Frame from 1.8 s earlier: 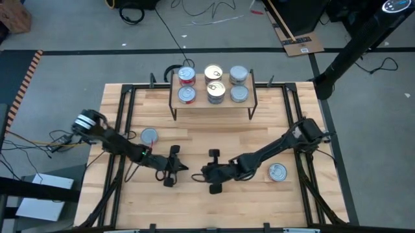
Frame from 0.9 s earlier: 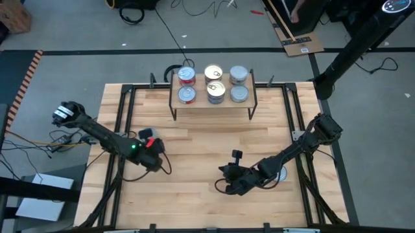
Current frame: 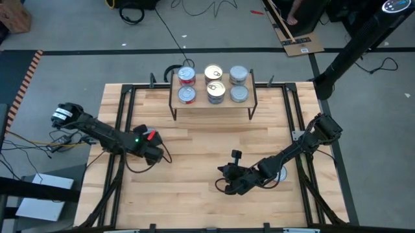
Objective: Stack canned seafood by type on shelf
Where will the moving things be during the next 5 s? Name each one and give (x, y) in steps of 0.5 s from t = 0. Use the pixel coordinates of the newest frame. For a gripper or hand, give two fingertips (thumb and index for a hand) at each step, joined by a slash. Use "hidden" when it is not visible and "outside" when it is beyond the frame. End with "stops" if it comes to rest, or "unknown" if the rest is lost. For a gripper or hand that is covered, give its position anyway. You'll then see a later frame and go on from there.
pale green seafood can: (149, 137) (149, 137) (158, 145) (168, 152) (173, 157) (174, 157) (175, 157) (179, 162) (185, 171) (186, 174) (186, 175)
hand on the left: outside outside outside outside outside (278, 20)/(273, 21) (279, 18)/(275, 18) (275, 8)/(271, 8) (271, 2)/(268, 2) stops
hand on the right: (287, 20)/(290, 25) (288, 19)/(290, 24) (290, 24)/(293, 28) (293, 28)/(295, 32) (293, 30)/(295, 34) (293, 30)/(295, 34) (292, 30)/(295, 35) stops
robot's left gripper: (152, 140)/(154, 145) (155, 141)/(156, 142) (166, 152)/(166, 152) (175, 167)/(175, 167) (175, 165)/(175, 170) (175, 164)/(174, 169) (176, 164)/(175, 167) (178, 170)/(178, 170) (185, 174)/(185, 174) (182, 164)/(182, 164) (183, 163)/(183, 163)
robot's right gripper: (218, 169)/(218, 168) (218, 169)/(218, 168) (219, 171)/(219, 170) (219, 172)/(219, 171) (219, 172)/(219, 171) (219, 172)/(219, 172) (219, 172)/(219, 172) (219, 172)/(219, 172) (219, 174)/(219, 173) (218, 177)/(218, 177) (200, 185)/(200, 184)

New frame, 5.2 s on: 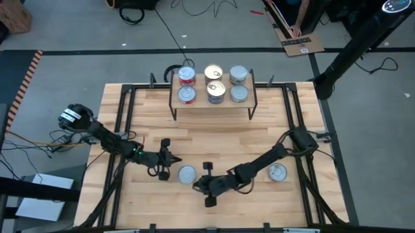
pale green seafood can: (187, 175) (186, 172) (186, 167) (186, 164) (193, 167) stops
hand on the right: (290, 28)/(295, 36) (290, 28)/(295, 36) (290, 28)/(295, 36) (290, 28)/(295, 36) (290, 28)/(295, 36) (292, 27)/(296, 34) (295, 25)/(298, 31) (297, 24)/(300, 28) outside outside (276, 8)/(281, 18)
robot's left gripper: (182, 160)/(182, 160) (180, 161)/(180, 161) (181, 160)/(181, 160) (182, 163)/(182, 163) (182, 161)/(182, 161) (188, 158)/(188, 158) (191, 161)/(191, 161) (191, 163)/(191, 163) stops
robot's right gripper: (194, 185)/(194, 185) (188, 181)/(188, 181) (186, 176)/(186, 175) (184, 166)/(184, 166) (187, 164)/(187, 162) (199, 180)/(199, 180) (198, 175)/(198, 175) (193, 172)/(193, 171) (193, 168)/(194, 168) (196, 172)/(197, 168) (196, 172)/(200, 162)

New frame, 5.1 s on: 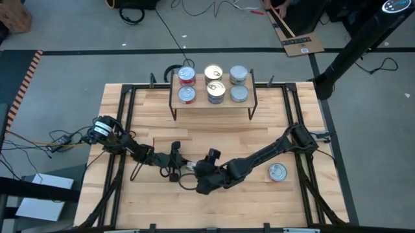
pale green seafood can: (193, 167) (193, 167) (193, 168) (193, 169) (192, 170) (192, 170) (192, 168) (198, 163) (206, 154) (230, 110) (236, 98)
robot's right gripper: (196, 172)/(200, 161) (194, 173)/(198, 162) (195, 171)/(199, 160) (191, 172)/(198, 160) (191, 179)/(199, 167) (188, 178)/(197, 167) (188, 175)/(196, 165) (193, 171)/(197, 164) (205, 159)/(207, 153) (231, 111)/(233, 106) (241, 100)/(242, 95)

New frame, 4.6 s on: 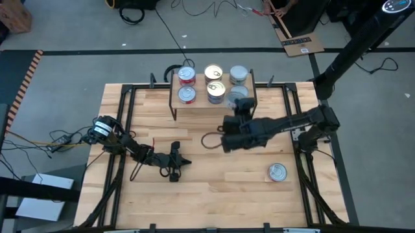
pale green seafood can: (235, 101) (237, 98) (238, 94) (240, 92) (239, 90) stops
robot's left gripper: (190, 164)/(190, 164) (190, 164)/(190, 164) (190, 164)/(190, 164) (190, 164)/(190, 164) (190, 164)/(190, 164) (190, 164)/(190, 164) (190, 164)/(190, 164) (190, 164)/(190, 164) (190, 173)/(190, 173) stops
robot's right gripper: (234, 106)/(236, 101) (243, 99)/(244, 94) (241, 95)/(242, 89) (238, 98)/(241, 87) (234, 97)/(238, 86) (230, 94)/(236, 83) (228, 95)/(234, 84) (241, 135)/(243, 127) (265, 171)/(266, 171) (279, 175)/(279, 175) (273, 178)/(273, 178)

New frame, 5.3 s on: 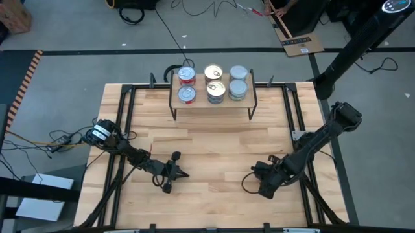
red seafood can: hidden hidden (261, 175) (254, 175) (254, 175) (254, 175) (254, 175) (253, 174) (252, 171) (246, 168) (240, 166)
robot's right gripper: (262, 179)/(262, 179) (268, 181)/(268, 181) (266, 181)/(266, 181) (253, 183)/(253, 182) (260, 187)/(260, 186) (266, 184)/(266, 183) (257, 186)/(257, 185) (250, 187)/(250, 187) (255, 185)/(255, 185) (266, 178)/(266, 178) (246, 172)/(246, 172)

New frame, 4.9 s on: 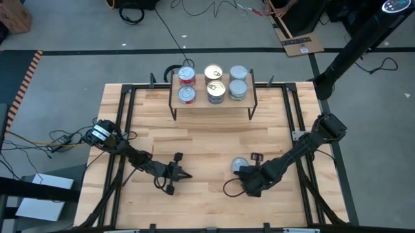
red seafood can: (240, 166) hidden hidden (232, 162) (231, 159) (224, 164) (212, 175) (211, 183) (219, 177) (219, 176) (217, 174)
hand on the right: (272, 12)/(276, 16) (272, 12)/(276, 16) (272, 12)/(276, 16) (272, 12)/(276, 16) (272, 12)/(276, 16) (272, 12)/(276, 16) (272, 12)/(276, 16) (272, 12)/(276, 16) (274, 14)/(277, 18) (281, 21)/(282, 25) (280, 21)/(281, 26)
robot's left gripper: (192, 177)/(192, 177) (200, 172)/(200, 172) (201, 169)/(201, 169) (200, 169)/(200, 169) (199, 169)/(199, 169) (200, 171)/(200, 171) (200, 176)/(200, 176) (199, 177)/(199, 177) (199, 178)/(199, 178) (204, 166)/(204, 166) (209, 162)/(209, 162)
robot's right gripper: (250, 174)/(250, 174) (247, 165)/(247, 165) (230, 162)/(230, 162) (230, 171)/(230, 166) (230, 167)/(230, 165) (224, 171)/(224, 170) (214, 178)/(214, 178) (208, 190)/(208, 190) (209, 187)/(209, 187) (229, 183)/(229, 182) (222, 181)/(222, 181)

